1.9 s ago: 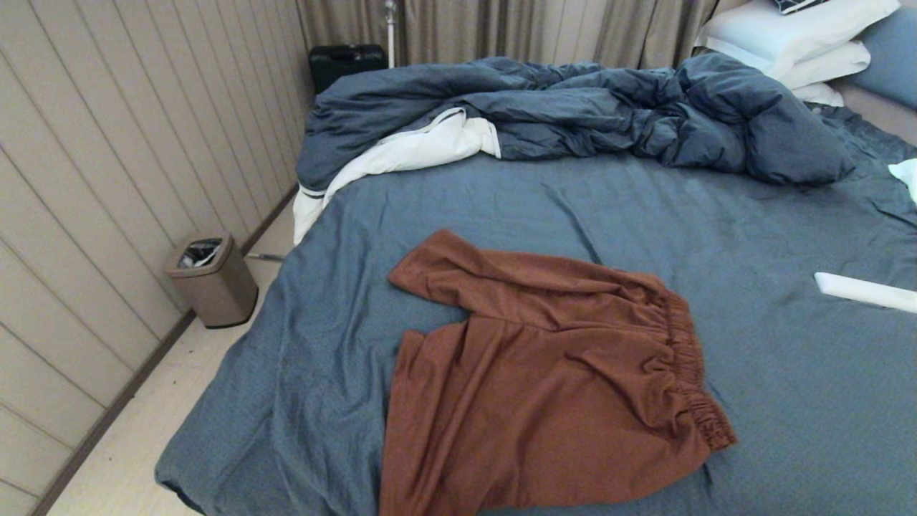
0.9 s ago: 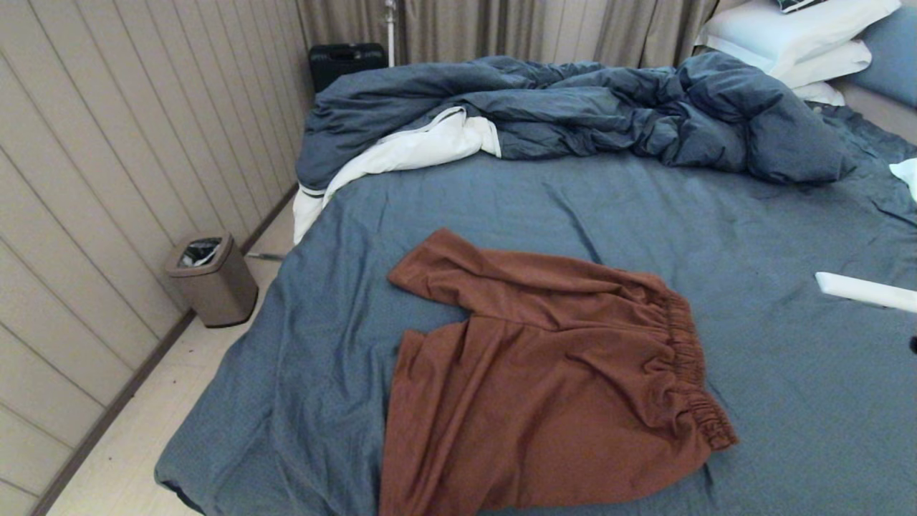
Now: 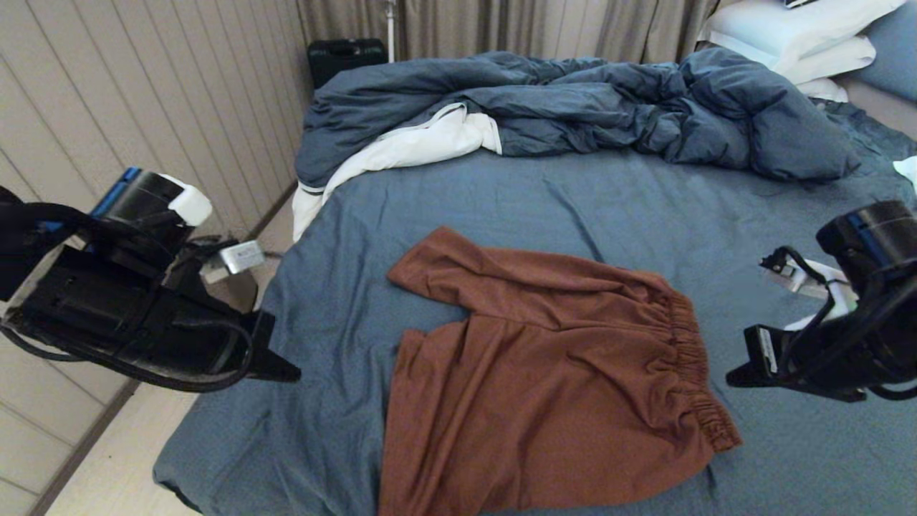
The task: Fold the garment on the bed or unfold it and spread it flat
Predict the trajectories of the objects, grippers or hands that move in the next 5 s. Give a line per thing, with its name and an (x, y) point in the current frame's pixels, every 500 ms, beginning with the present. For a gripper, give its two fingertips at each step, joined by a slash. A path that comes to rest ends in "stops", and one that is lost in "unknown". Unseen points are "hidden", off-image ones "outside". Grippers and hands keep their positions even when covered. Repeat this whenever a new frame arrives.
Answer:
brown pants: (545, 384) (545, 384) (545, 384) (545, 384) (545, 384) (545, 384) (545, 384) (545, 384) (546, 386) (547, 388) (557, 404)
robot's left gripper: (288, 389)/(289, 389) (288, 418)/(315, 415) (299, 415)/(353, 410) (302, 412)/(366, 407) (315, 411)/(380, 404) (348, 418)/(412, 418) (366, 428)/(430, 436) (382, 431)/(442, 441) (405, 435)/(422, 437) (409, 431)/(411, 431) (400, 452)/(402, 452)
robot's right gripper: (731, 385)/(733, 386) (750, 416)/(752, 416) (761, 434)/(764, 434) (740, 423)/(783, 432) (702, 422)/(764, 437) (682, 424)/(749, 441) (671, 430)/(738, 448) (669, 435)/(736, 453) (690, 443)/(717, 450) (705, 445)/(710, 446) (736, 463)/(742, 465)

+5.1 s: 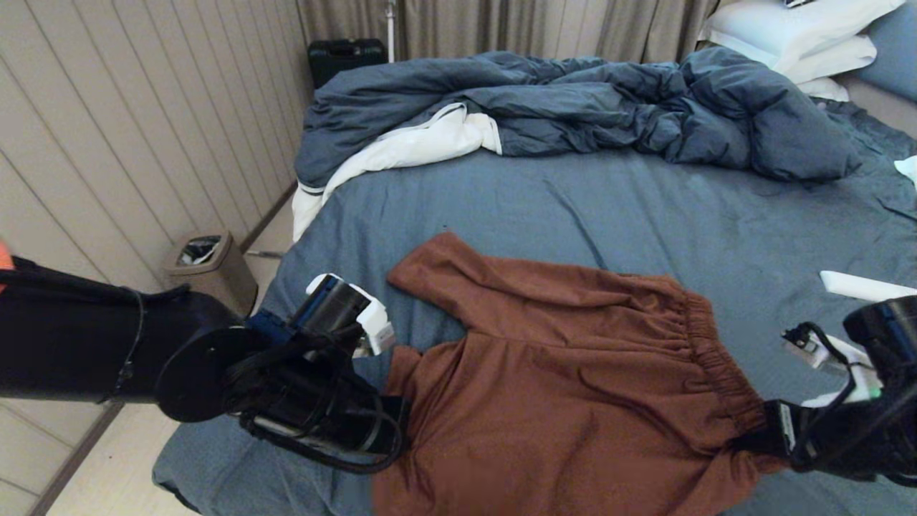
brown pants: (559, 407) (566, 431) (573, 439) (580, 444) (578, 412) (565, 388) (569, 382) (573, 376) (577, 372) stops
robot's left gripper: (397, 459)/(400, 459) (376, 483)/(379, 483) outside (358, 490)/(361, 490) (407, 368)/(410, 369) (433, 326)/(435, 325) (437, 302)/(439, 302) (418, 295)/(420, 295) (402, 303)/(436, 295) (392, 294)/(441, 281) (388, 300)/(443, 285)
robot's right gripper: (743, 469)/(749, 471) (787, 515)/outside outside outside (784, 463)/(790, 465) (740, 416)/(746, 418) (735, 420)/(740, 422) (734, 417)/(740, 420) (743, 406)/(748, 409) (738, 401)/(769, 414) (740, 379)/(797, 403)

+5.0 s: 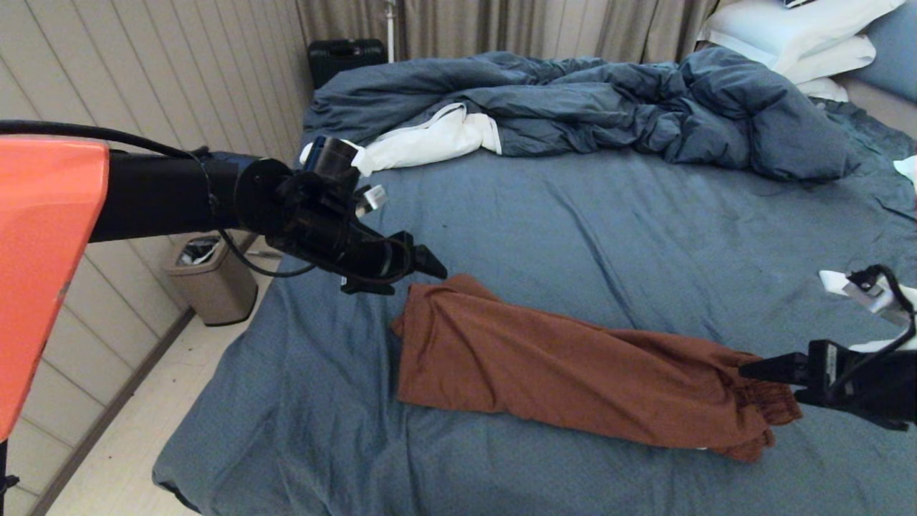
robot's left gripper: (388, 300)/(443, 285) (379, 335)/(415, 329) (393, 417)/(394, 417) (393, 410)/(431, 414) (373, 383)/(426, 384) (388, 393)/(427, 392) (409, 393)/(411, 393) (425, 333)/(427, 333) (445, 256)/(447, 256) (440, 260)/(442, 259) (443, 264)/(445, 264)
robot's right gripper: (740, 379)/(797, 403) (804, 393)/(838, 406) (822, 409)/(824, 410) (816, 412)/(819, 413) (811, 412)/(813, 413) (802, 410)/(804, 411) (792, 410)/(794, 411) (787, 415)/(789, 416) (794, 389)/(796, 389) (808, 414)/(810, 415) (778, 479)/(779, 479)

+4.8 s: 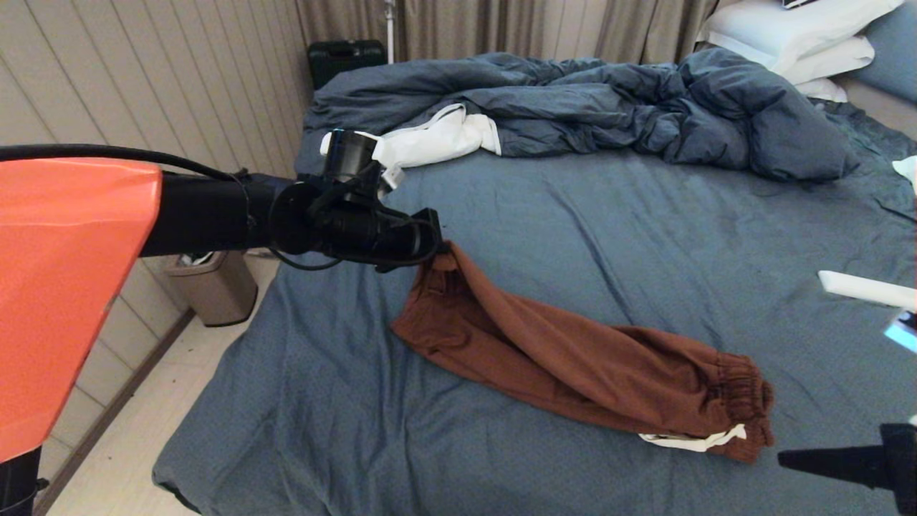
robot's right gripper: (782, 465)/(784, 466) (762, 474)/(764, 474) (729, 440)/(732, 441) (706, 413)/(708, 414) (700, 374)/(702, 374) (719, 340)/(721, 341) (743, 385)/(745, 385) (759, 434)/(761, 434) (710, 408)/(712, 408) (704, 377)/(707, 377) (699, 345)/(701, 345)

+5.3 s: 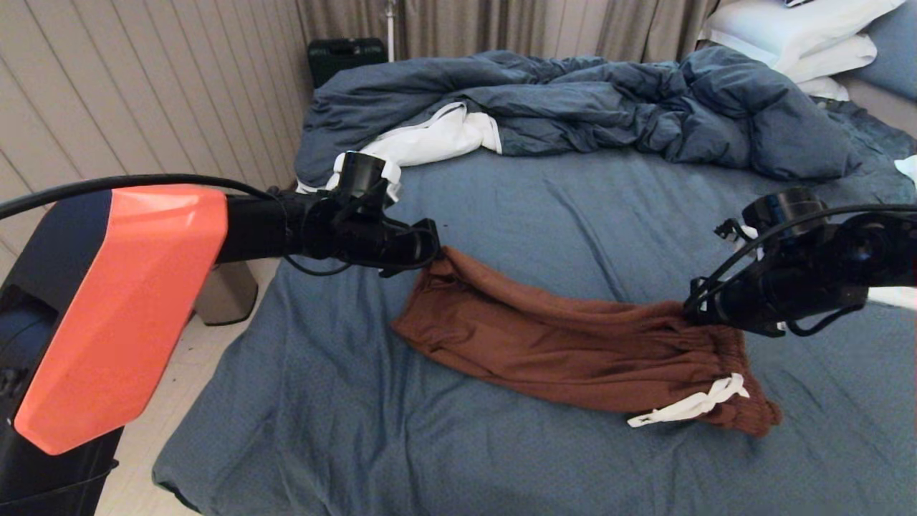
robot's left gripper: (439, 265)/(441, 264) (439, 265)/(440, 265) (435, 273)/(450, 267) (417, 258)/(457, 242) (391, 251)/(441, 228) (369, 321)/(429, 302) (329, 349)/(340, 347) (331, 363)/(333, 363) (334, 377)/(335, 376) stops
robot's right gripper: (691, 325)/(693, 325) (686, 300)/(688, 301) (688, 301)/(704, 306) (681, 296)/(731, 309) (690, 289)/(751, 306) (747, 331)/(749, 332) (780, 379)/(783, 380) (807, 404)/(810, 405) (816, 423)/(819, 424) (772, 400)/(825, 410) (731, 395)/(800, 410)

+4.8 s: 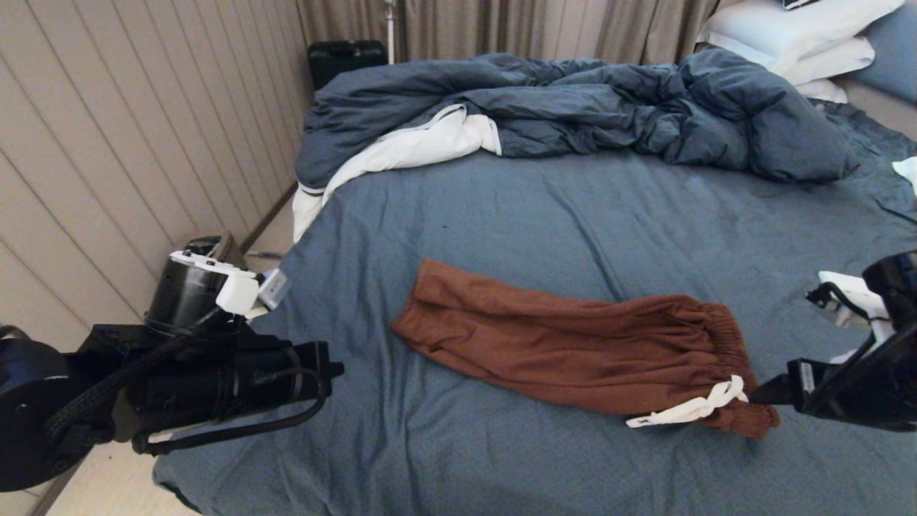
brown pants: (586, 347) (587, 347) (587, 347) (588, 347) (594, 345) (603, 345) (664, 354) (706, 356) (653, 349) (600, 342) (562, 337)
robot's left gripper: (336, 380)/(337, 380) (338, 383)/(340, 383) (341, 384)/(343, 384) (342, 386)/(344, 385) (343, 387)/(344, 386) (344, 388)/(345, 388) (347, 391)/(348, 391) (349, 395)/(351, 395) stops
robot's right gripper: (750, 405)/(818, 418) (707, 394)/(778, 409) (696, 393)/(740, 402) (716, 388)/(722, 389) (724, 360)/(730, 361) (745, 369)/(752, 370) (823, 384)/(830, 385) (854, 353)/(860, 354) (706, 282)/(711, 281) (570, 277)/(575, 276) (510, 287)/(519, 284)

